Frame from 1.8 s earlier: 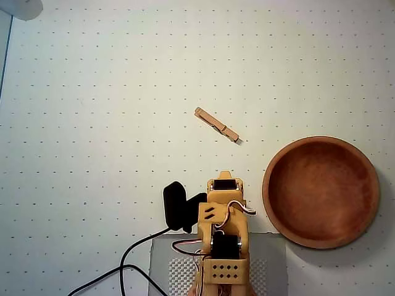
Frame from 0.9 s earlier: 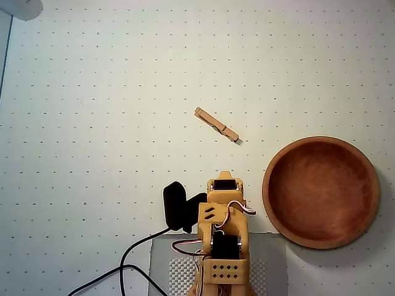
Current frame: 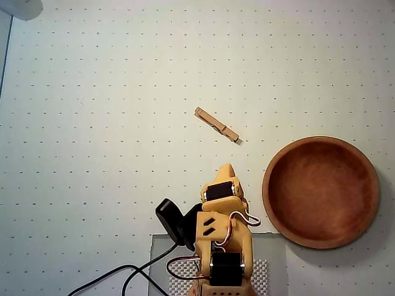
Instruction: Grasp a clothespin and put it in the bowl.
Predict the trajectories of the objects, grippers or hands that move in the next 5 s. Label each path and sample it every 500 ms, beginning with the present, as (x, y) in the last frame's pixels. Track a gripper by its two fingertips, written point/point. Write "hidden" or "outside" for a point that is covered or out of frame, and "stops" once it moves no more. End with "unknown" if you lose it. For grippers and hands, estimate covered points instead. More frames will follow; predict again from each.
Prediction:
gripper: (228, 161)/(228, 161) (231, 144)/(231, 144) (231, 163)/(231, 163) (232, 141)/(232, 141) (213, 122)/(213, 122) (204, 110)/(204, 110) (214, 110)/(214, 110) (218, 116)/(218, 116) (215, 113)/(215, 113) (213, 114)/(213, 114) (206, 106)/(206, 106)

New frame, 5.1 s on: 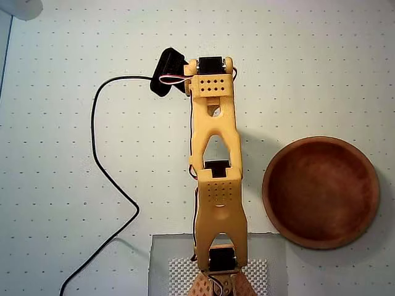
gripper: (207, 105)/(208, 104) (205, 105)/(220, 75) (208, 103)/(240, 71) (216, 103)/(253, 77) (224, 97)/(259, 67) (221, 97)/(254, 66) (195, 98)/(224, 63) (189, 99)/(216, 63) (196, 93)/(226, 58) (202, 99)/(232, 65) (202, 99)/(231, 65)

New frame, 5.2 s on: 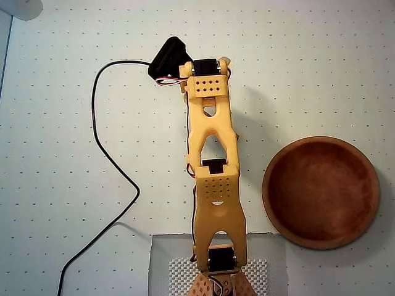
gripper: (202, 94)/(230, 59) (215, 72)/(220, 23) (271, 74)/(234, 42) (312, 108)/(265, 101) (302, 108)/(254, 112) (288, 117)/(242, 128) (267, 102)/(225, 125) (248, 95)/(221, 135) (241, 97)/(216, 137) (231, 97)/(199, 130) (231, 98)/(198, 128)

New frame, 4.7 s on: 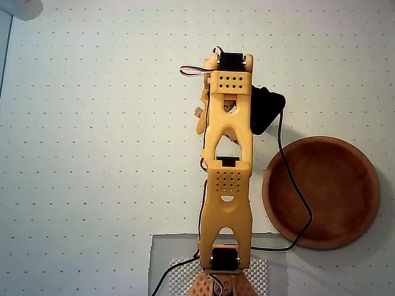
gripper: (232, 95)/(198, 126) (231, 98)/(198, 128) (231, 103)/(198, 133) (236, 114)/(202, 141) (237, 116)/(203, 143) (236, 117)/(203, 144) (236, 122)/(202, 149) (236, 122)/(202, 149) (236, 122)/(202, 149) (236, 123)/(204, 148) (235, 124)/(227, 130)

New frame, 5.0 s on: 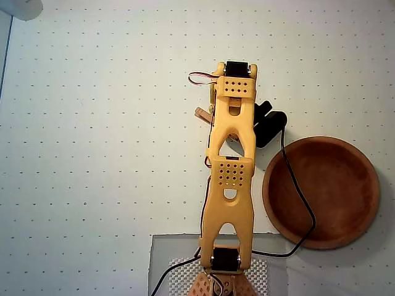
wooden clothespin: (218, 124) (223, 118) (241, 85) (271, 53) hidden hidden hidden hidden hidden hidden (314, 186)
gripper: (235, 124)/(227, 130) (235, 124)/(231, 127) (255, 89)/(250, 92) (277, 67)/(270, 67) (309, 97)/(303, 94) (319, 149)/(315, 145) (332, 165)/(328, 160) (333, 187)/(329, 182) (322, 191)/(318, 187) (322, 192)/(311, 179) (322, 136)/(322, 136)

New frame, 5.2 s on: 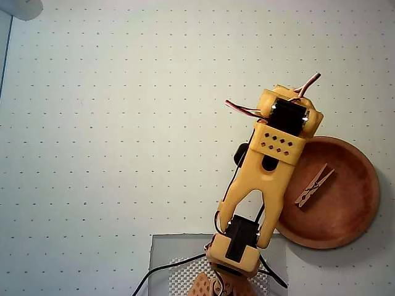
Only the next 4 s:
gripper: (295, 110)/(295, 110) (205, 84)/(205, 84) (229, 85)/(229, 85) (227, 110)/(227, 110) (225, 129)/(225, 129) (224, 152)/(224, 152) (224, 170)/(224, 170) stops

